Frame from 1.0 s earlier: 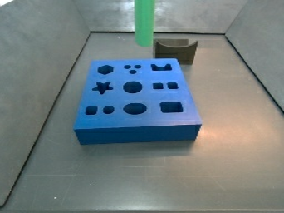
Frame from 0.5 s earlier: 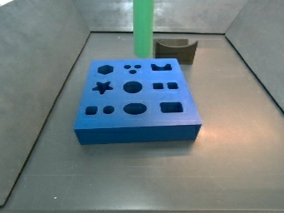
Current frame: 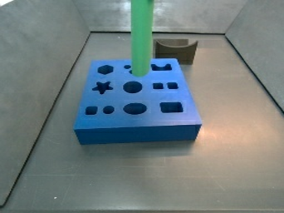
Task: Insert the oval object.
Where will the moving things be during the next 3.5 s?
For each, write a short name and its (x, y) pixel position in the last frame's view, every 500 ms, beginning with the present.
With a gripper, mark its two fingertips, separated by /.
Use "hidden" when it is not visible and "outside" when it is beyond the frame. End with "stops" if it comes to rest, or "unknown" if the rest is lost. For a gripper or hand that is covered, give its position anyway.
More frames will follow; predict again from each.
green oval peg: (142, 36) (140, 46) (138, 62) (135, 72) (134, 72) (134, 71) (135, 75) (137, 86)
robot gripper: outside (148, 36)/(130, 26) (143, 53)/(134, 42) (135, 65)/(137, 53) (131, 66)/(138, 54) (129, 64)/(139, 53) (129, 69)/(140, 58) (132, 84)/(142, 73)

